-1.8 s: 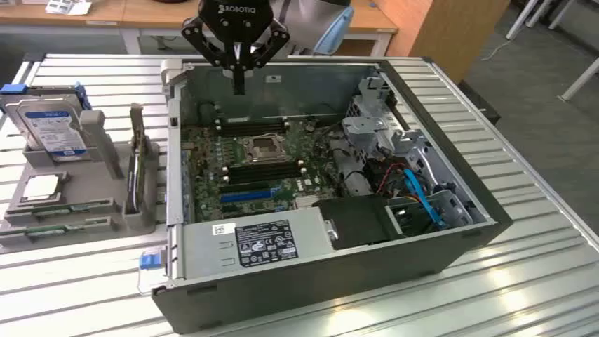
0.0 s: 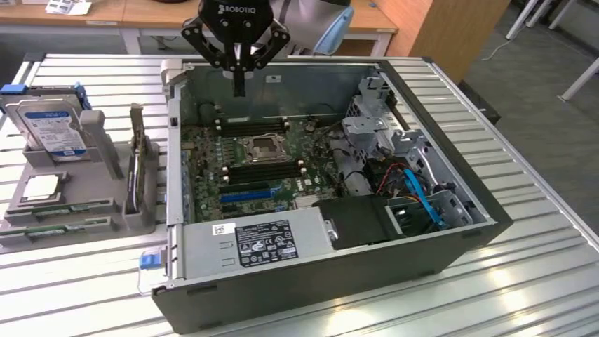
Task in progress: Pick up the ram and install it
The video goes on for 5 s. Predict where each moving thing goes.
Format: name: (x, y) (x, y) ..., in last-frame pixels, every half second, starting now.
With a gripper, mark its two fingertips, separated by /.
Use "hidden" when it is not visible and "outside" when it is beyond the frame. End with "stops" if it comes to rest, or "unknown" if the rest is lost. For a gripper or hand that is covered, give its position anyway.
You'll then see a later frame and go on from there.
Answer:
gripper: (239, 92)/(238, 92) (232, 93)/(231, 93) (215, 93)/(214, 93) (197, 95)/(196, 95) (179, 96)/(178, 96) (161, 97)/(160, 97) (142, 98)/(142, 98) (128, 100)/(116, 100) (111, 101)/(94, 101) (91, 102)/(74, 102) (74, 104)/(56, 104)

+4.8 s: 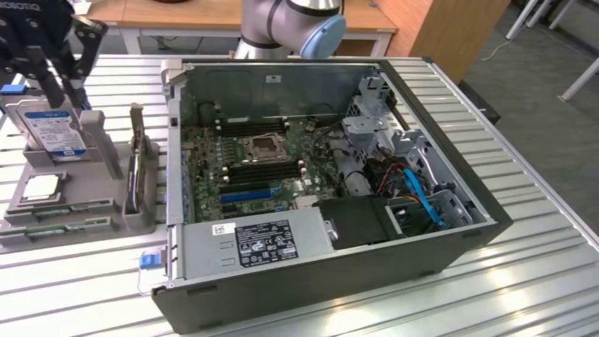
gripper: (80, 103)/(62, 103) (72, 104)/(54, 104) (73, 104)/(54, 105) (74, 103)/(55, 105) (64, 103)/(44, 106) (52, 104)/(32, 106) (53, 103)/(33, 107) (54, 103)/(34, 107) (55, 103)/(36, 108) (56, 104)/(37, 110) (51, 106)/(32, 111)

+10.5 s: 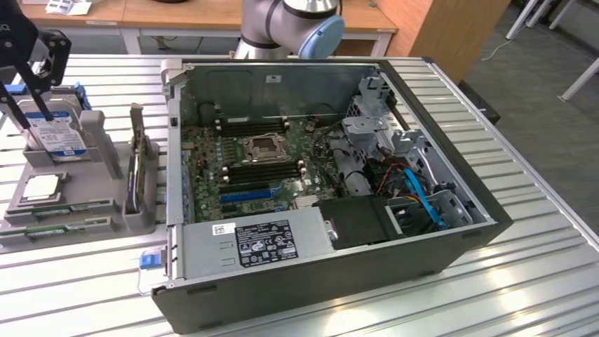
gripper: (48, 117)/(29, 123) (51, 123)/(33, 129) (54, 128)/(36, 134) (57, 133)/(39, 139) (60, 139)/(42, 145) (60, 152)/(42, 159) (55, 160)/(37, 167) (48, 165)/(30, 172) (47, 173)/(29, 180) (48, 183)/(30, 190) (49, 192)/(32, 199)

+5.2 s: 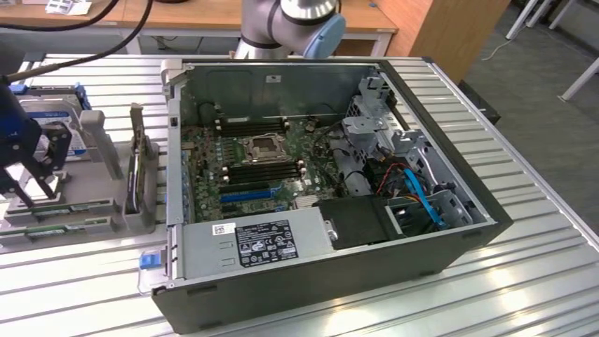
gripper: (50, 196)/(32, 203) (51, 205)/(33, 213) (53, 212)/(35, 220) (54, 213)/(37, 221) (56, 215)/(40, 224) (56, 215)/(41, 224) (57, 214)/(42, 224) (57, 214)/(43, 224) stops

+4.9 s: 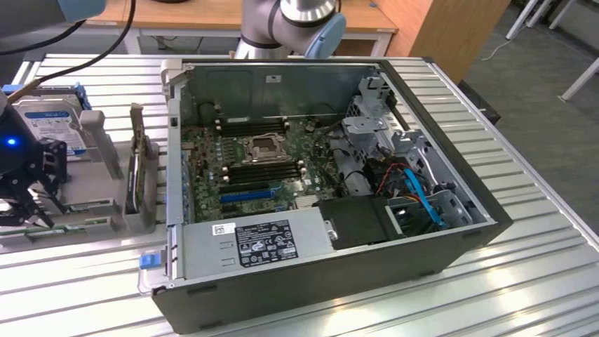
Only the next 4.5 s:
gripper: (58, 212)/(46, 224) (58, 212)/(48, 224) (58, 212)/(49, 224) (58, 212)/(51, 224) (58, 212)/(53, 224) (58, 212)/(54, 224) (58, 212)/(56, 224) (60, 214)/(58, 226) stops

